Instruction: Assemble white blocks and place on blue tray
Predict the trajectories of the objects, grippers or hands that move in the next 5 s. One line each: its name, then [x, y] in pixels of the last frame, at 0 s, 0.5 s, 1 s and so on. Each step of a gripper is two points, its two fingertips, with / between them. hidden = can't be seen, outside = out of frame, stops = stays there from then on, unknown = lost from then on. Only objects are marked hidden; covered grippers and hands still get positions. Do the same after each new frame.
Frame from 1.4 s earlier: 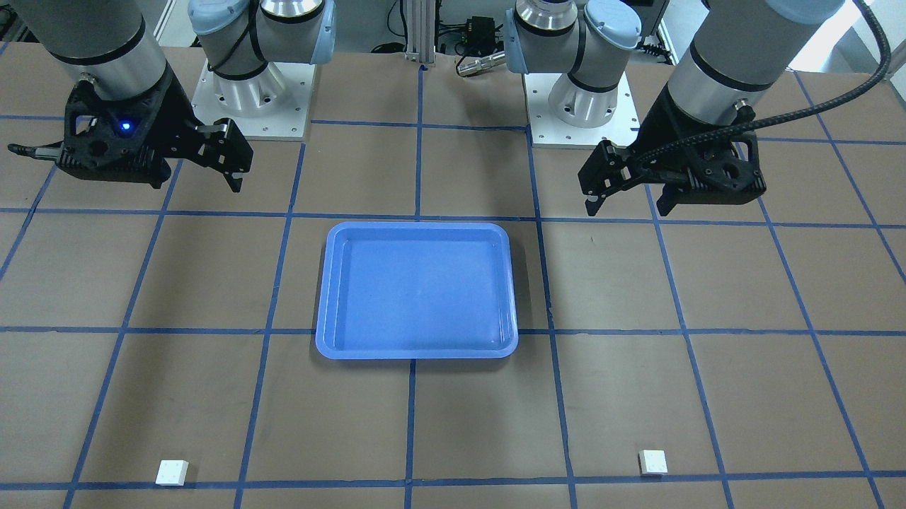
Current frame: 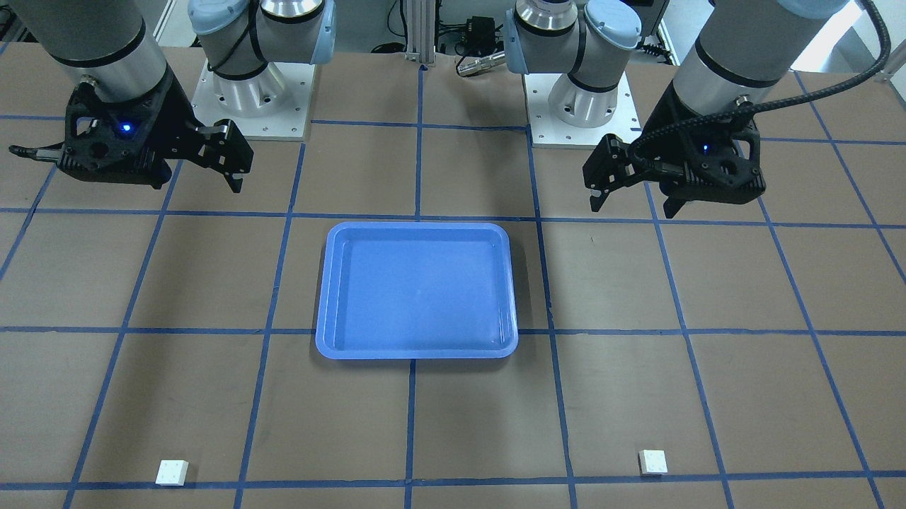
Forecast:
robot's left gripper: [661, 214]/[594, 208] [673, 215]/[604, 208] [682, 296]/[613, 283] [730, 403]/[668, 374] [751, 439]/[698, 397] [753, 461]/[699, 420] [739, 465]/[694, 414] [705, 475]/[675, 417] [680, 487]/[664, 427] [662, 492]/[651, 433] [661, 492]/[651, 438]
robot's right gripper: [237, 188]/[166, 185] [238, 189]/[166, 187] [237, 190]/[165, 188] [236, 190]/[162, 197] [216, 209]/[140, 231] [167, 256]/[96, 297] [140, 318]/[78, 373] [129, 365]/[76, 426] [128, 402]/[85, 467] [141, 424]/[104, 490] [146, 452]/outside

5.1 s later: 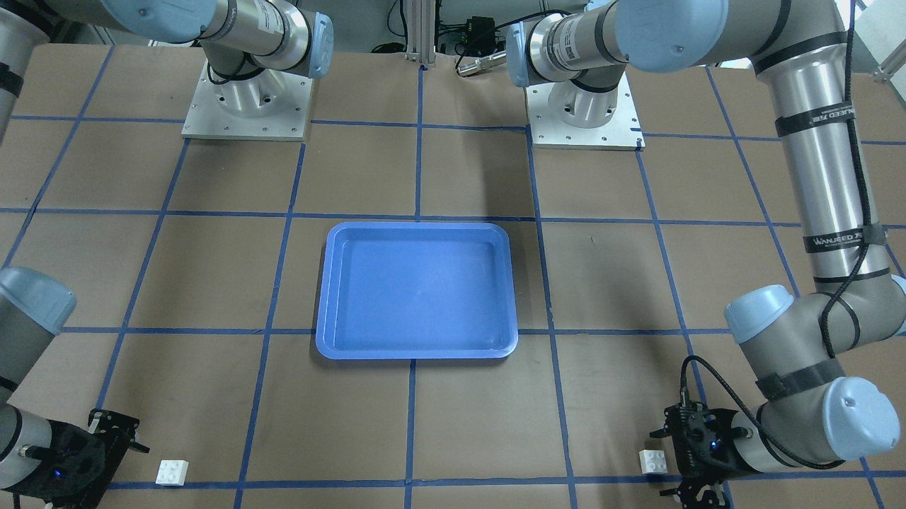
small white block: [173, 472] [173, 472] [173, 472] [173, 474] [173, 476] [173, 478] [177, 477] [196, 472] [230, 441] [280, 380] [324, 333]
small white block: [653, 462] [653, 464] [653, 465] [592, 410] [529, 353] [469, 299] [443, 290] [434, 283] stops
robot's left gripper: [662, 491]/[653, 438] [663, 490]/[656, 446] [661, 475]/[657, 452] [626, 432]/[623, 409] [550, 360]/[550, 337] [474, 314]/[474, 293] [447, 297]/[447, 280] [434, 288]/[433, 271] [431, 287]/[431, 271] [434, 291]/[434, 271] [437, 298]/[436, 265]
robot's right gripper: [147, 455]/outside [164, 454]/outside [172, 443]/[146, 506] [175, 447]/[152, 504] [175, 452]/[156, 501] [174, 465]/[165, 490] [176, 467]/[167, 492] [208, 456]/[200, 482] [258, 393]/[251, 416] [296, 345]/[289, 366] [334, 315]/[329, 334]

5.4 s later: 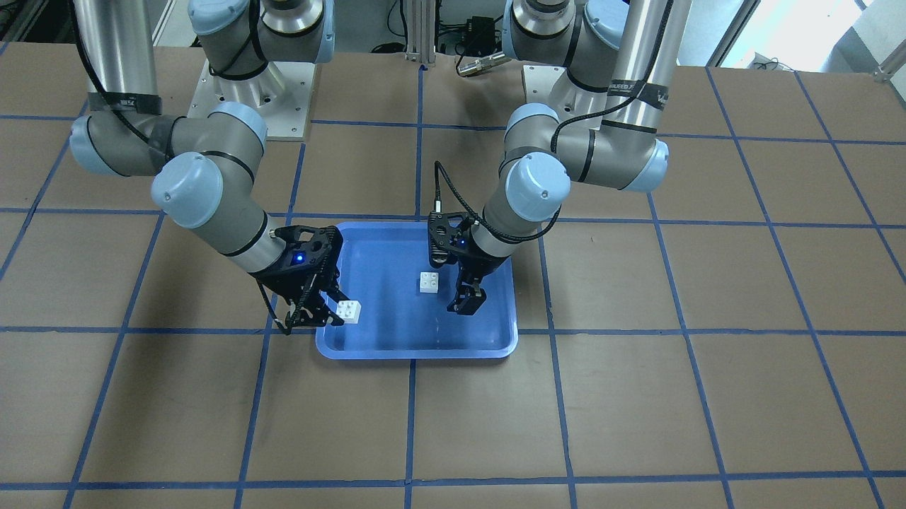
small white block: [348, 311] [366, 297] [385, 283] [392, 282] [398, 282] [401, 281] [402, 282] [406, 282] [409, 282] stops
robot's left gripper: [457, 311]/[453, 267] [470, 315]/[463, 272] [462, 300]/[460, 281] [463, 295]/[462, 287] [460, 295]/[459, 286] [453, 289]/[453, 288] [443, 280]/[443, 280] stops
robot's right gripper: [353, 299]/[348, 317] [374, 281]/[369, 298] [383, 274]/[378, 291] [386, 274]/[382, 291] [398, 271]/[395, 288] [399, 272]/[395, 288] [400, 275]/[396, 291] [408, 273]/[405, 289] stops

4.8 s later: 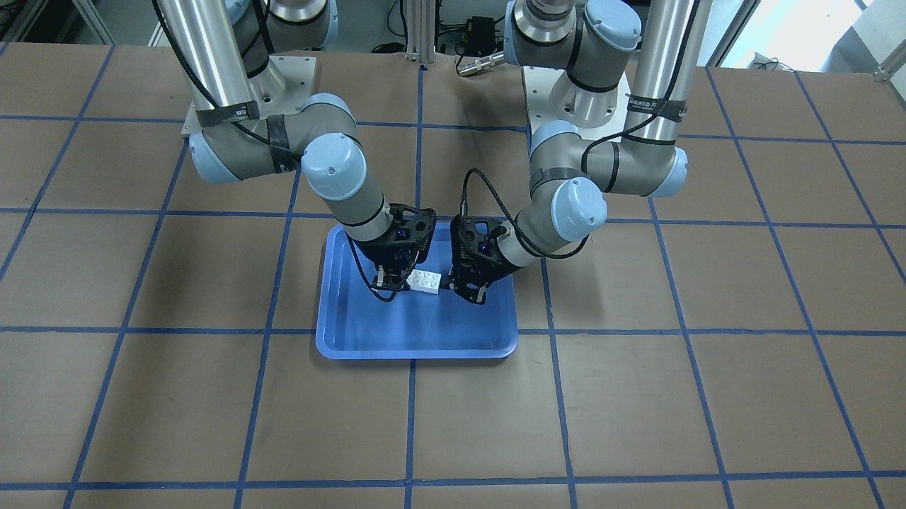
robot's left gripper: [441, 285]/[441, 285] [441, 285]/[441, 285] [441, 285]/[441, 284] [441, 285]/[441, 285] [442, 286]/[442, 286] [458, 304]/[453, 280] [492, 290]/[476, 240] [553, 214]/[515, 161] [639, 179]/[576, 145] [705, 178]/[632, 166] [680, 206]/[610, 197]
robot's right gripper: [411, 271]/[407, 287] [412, 271]/[408, 286] [413, 268]/[408, 288] [413, 257]/[402, 296] [408, 250]/[392, 292] [374, 268]/[334, 303] [313, 274]/[255, 290] [282, 227]/[221, 226] [274, 174]/[212, 168] [257, 164]/[193, 157] [253, 163]/[186, 155]

